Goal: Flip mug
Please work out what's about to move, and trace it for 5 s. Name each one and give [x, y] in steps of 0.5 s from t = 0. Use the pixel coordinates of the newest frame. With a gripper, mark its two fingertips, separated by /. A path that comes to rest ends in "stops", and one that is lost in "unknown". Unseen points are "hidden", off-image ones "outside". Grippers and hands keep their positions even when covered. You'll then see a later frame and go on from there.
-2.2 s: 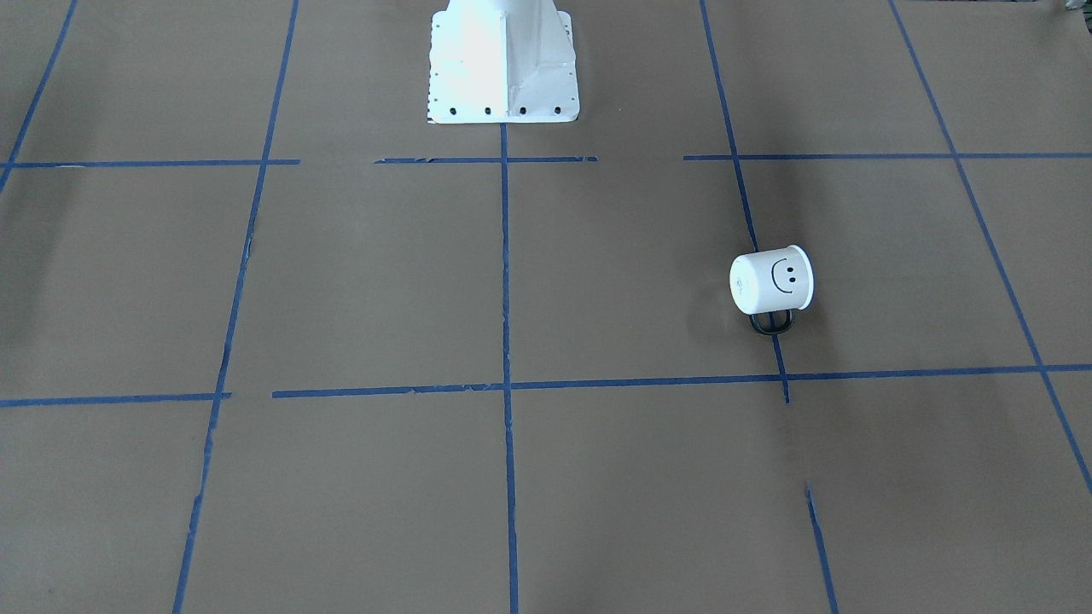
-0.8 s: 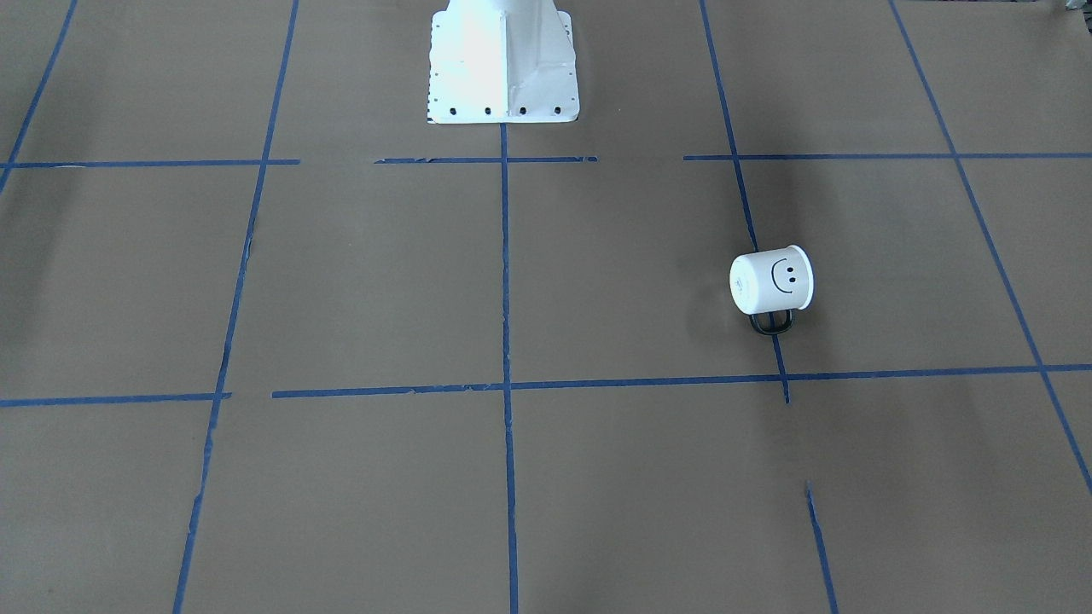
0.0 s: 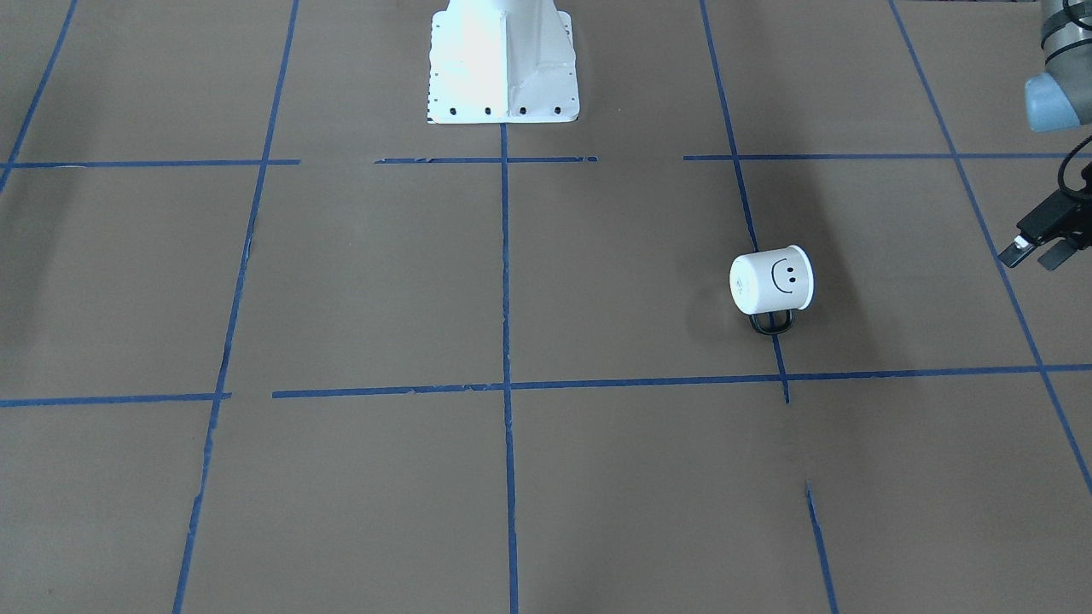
white smiley mug with black handle: [771, 281] [771, 281] [771, 281] [771, 281] [771, 281] [771, 281] [771, 281] [771, 281] [761, 276] [726, 281] [650, 302]
robot's left gripper: [1047, 266]/[1009, 262] [978, 274]/[957, 272] [899, 267]/[888, 253] [841, 269]/[830, 245] [813, 277]/[803, 252] [799, 289]/[790, 264] [785, 286]/[776, 260] [773, 282]/[766, 262] [763, 272]/[763, 271] [736, 266]/[735, 265] [664, 296]/[663, 296]

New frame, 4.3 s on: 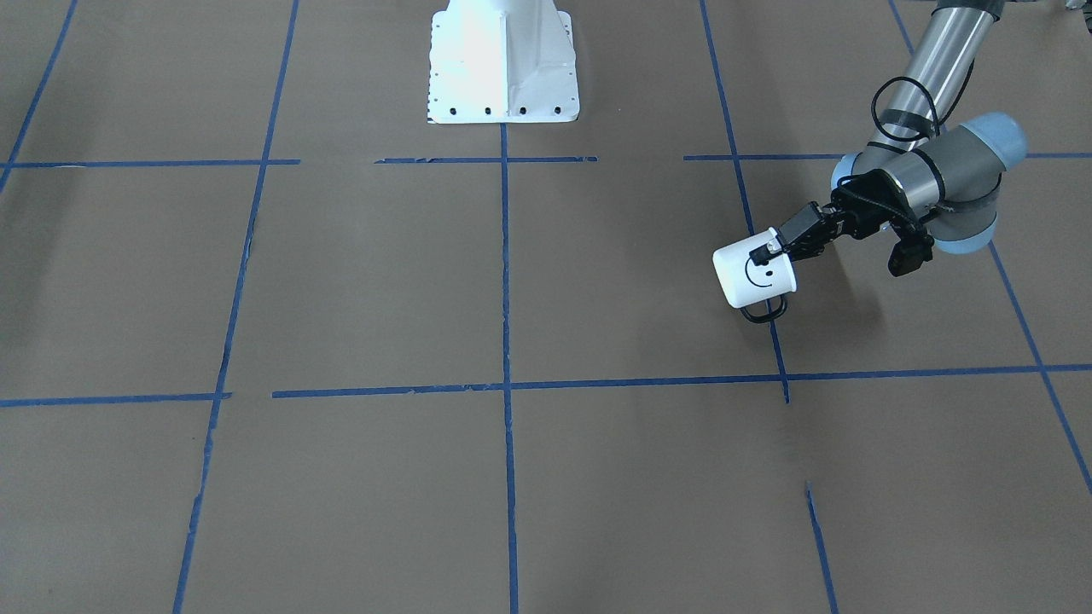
white smiley mug with black handle: [754, 273] [678, 294] [602, 316] [552, 320] [522, 314] [513, 301] [505, 290] stops
robot's left gripper: [751, 265]/[750, 263] [699, 278]/[698, 277] [589, 328]/[587, 329] [504, 337]/[501, 338] [496, 325]/[492, 327] [479, 315]/[476, 316] [476, 306]/[473, 307] [480, 302]/[477, 304] [488, 299]/[472, 306] [507, 285]/[451, 308] [536, 263]/[472, 285]

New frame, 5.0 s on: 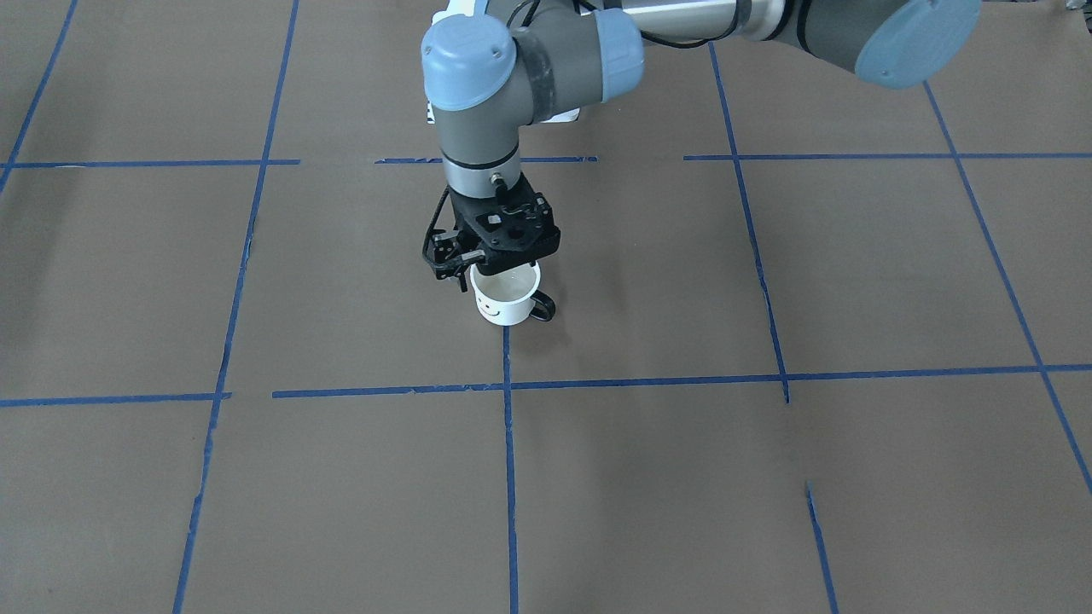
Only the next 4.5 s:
robot's left gripper: [537, 263]/[474, 285] [667, 263]/[598, 280] [889, 276]/[811, 285] [1085, 243]/[1010, 238] outside outside outside outside outside outside

